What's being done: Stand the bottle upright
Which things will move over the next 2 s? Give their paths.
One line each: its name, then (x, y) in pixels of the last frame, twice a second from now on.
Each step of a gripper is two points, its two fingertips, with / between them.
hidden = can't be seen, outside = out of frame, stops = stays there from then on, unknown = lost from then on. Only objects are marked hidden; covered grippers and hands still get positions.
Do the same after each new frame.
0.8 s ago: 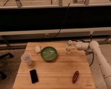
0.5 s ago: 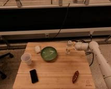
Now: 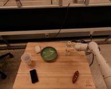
robot's right gripper: (66, 50)/(69, 42) (67, 51)/(70, 42) (68, 52)/(70, 43) (69, 54)/(72, 45) (71, 55)/(75, 46)

